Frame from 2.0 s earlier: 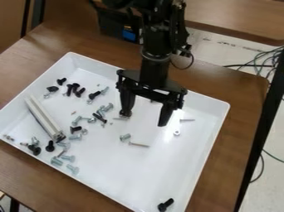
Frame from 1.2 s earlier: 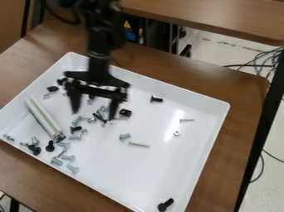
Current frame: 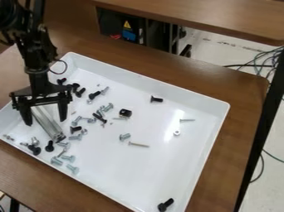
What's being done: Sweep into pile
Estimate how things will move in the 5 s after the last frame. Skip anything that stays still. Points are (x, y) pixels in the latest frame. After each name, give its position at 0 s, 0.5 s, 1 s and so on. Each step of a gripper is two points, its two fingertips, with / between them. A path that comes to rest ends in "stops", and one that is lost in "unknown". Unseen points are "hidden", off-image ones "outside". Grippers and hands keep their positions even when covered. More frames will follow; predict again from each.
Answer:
aluminum extrusion bar: (45, 119) (45, 119) (43, 120) (42, 117) (45, 107) (63, 87) (94, 93) (138, 118) (137, 119) (84, 93) (50, 99)
black countersunk screw: (156, 100) (156, 100) (156, 100) (156, 100) (156, 100) (156, 100) (156, 100) (170, 103) (190, 112) (192, 113) (183, 111)
black T-nut: (126, 113) (126, 113) (126, 113) (126, 113) (126, 113) (126, 113) (126, 113) (165, 131) (191, 140) (194, 142) (194, 142)
black T-nut: (52, 89) (52, 89) (52, 89) (52, 89) hidden hidden hidden (84, 79) (84, 79) hidden (84, 79)
long brass screw: (139, 145) (139, 145) (139, 145) (139, 145) (139, 145) (139, 145) (139, 145) (139, 145) hidden (182, 177) (182, 177)
short silver bolt: (125, 137) (125, 137) (125, 137) (125, 137) (125, 137) (125, 137) (125, 137) (133, 143) (156, 160) (159, 168) (146, 169)
black socket head bolt: (166, 205) (166, 205) (166, 205) (166, 205) (166, 205) (166, 205) (166, 205) (166, 205) (166, 205) (168, 206) (172, 208)
long black bolt: (100, 118) (100, 118) (100, 118) (100, 118) (100, 118) (100, 118) (100, 118) (120, 143) (143, 174) (161, 203) (165, 204)
thin silver screw: (187, 120) (187, 120) (187, 120) (187, 120) (187, 120) (187, 120) (187, 120) (189, 122) (196, 127) (200, 130) (200, 130)
silver hex nut: (177, 133) (177, 133) (177, 133) (177, 133) (177, 133) (177, 133) (177, 133) (181, 134) (196, 134) stops
black countersunk screw: (50, 146) (49, 147) (43, 149) (44, 145) (44, 140) (44, 141) (44, 145) stops
black countersunk screw: (61, 81) (61, 81) (61, 81) (62, 80) (67, 77) (88, 74) (119, 85) (164, 110) (188, 125) (190, 129) (190, 129)
black screw: (80, 92) (80, 92) (80, 92) (80, 92) (80, 92) (80, 92) hidden hidden hidden (179, 142) (179, 142)
black countersunk screw: (69, 89) (69, 89) (69, 89) (69, 89) (69, 89) (71, 89) hidden hidden hidden (170, 154) (170, 154)
black socket head bolt: (95, 95) (95, 95) (95, 95) (95, 95) (95, 95) (95, 95) hidden hidden hidden (185, 155) (185, 155)
robot gripper: (29, 125)/(63, 121) (35, 130)/(61, 126) (35, 130)/(53, 128) (33, 123)/(49, 125) (36, 114)/(52, 116) (50, 91)/(63, 99) (83, 97)/(95, 107) (127, 123)/(138, 134) (124, 125)/(138, 135) (72, 100)/(88, 107) (39, 108)/(56, 112)

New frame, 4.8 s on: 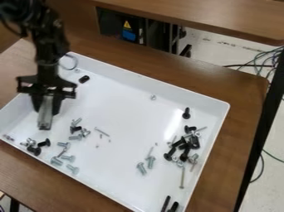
aluminum extrusion bar: (49, 102) (52, 94) (58, 85) (63, 82) (100, 94) (116, 97) (131, 100) (70, 94) (36, 107) (43, 120) (70, 129)
black countersunk screw: (186, 113) (178, 107) (173, 104) (175, 108) (177, 112) (191, 113) (205, 115) (196, 119) stops
black T-nut: (84, 79) (84, 79) (84, 79) (84, 79) hidden hidden (179, 130) stops
short silver bolt: (150, 162) (140, 180) (138, 194) (148, 198) (147, 199) (140, 193) (133, 186) (134, 177) (135, 174) (135, 174) (134, 179)
black countersunk screw: (44, 143) (44, 143) (44, 142) (44, 144) (44, 142) (44, 143) (44, 143) (44, 143) (44, 144) (48, 144) (72, 150)
black countersunk screw: (34, 150) (34, 150) (34, 150) (34, 150) (34, 150) (34, 150) (34, 150) (34, 150) (34, 150) (40, 154) (51, 159)
silver bolt: (57, 162) (57, 162) (57, 162) (57, 162) (57, 162) (57, 162) (57, 162) (57, 162) (57, 162) (57, 162) (64, 164)
silver bolt: (68, 158) (68, 158) (68, 158) (68, 158) (68, 158) (68, 158) (68, 158) (68, 158) (68, 158) (68, 158) (80, 163)
robot gripper: (37, 111)/(55, 115) (41, 103)/(57, 107) (47, 90)/(62, 96) (52, 86)/(63, 93) (87, 99)/(98, 107) (102, 102)/(113, 111) (116, 106)/(128, 115) (56, 99)/(68, 108) (23, 112)/(33, 120) (29, 124)/(42, 132) (58, 133)/(72, 140)

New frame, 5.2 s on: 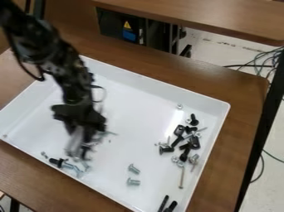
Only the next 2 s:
aluminum extrusion bar: (83, 132) (133, 150) (135, 150) (111, 123) (93, 114)
short silver bolt: (133, 182) (137, 193) (146, 203) (151, 203) (151, 203)
black countersunk screw: (84, 153) (135, 171) (149, 188) (151, 193) (151, 193)
black countersunk screw: (166, 150) (170, 154) (177, 157) stops
silver bolt: (85, 166) (93, 173) stops
robot gripper: (72, 136)/(87, 143) (121, 153)/(137, 161) (122, 155)/(138, 163) (99, 129)/(115, 136) (81, 120)/(96, 127)

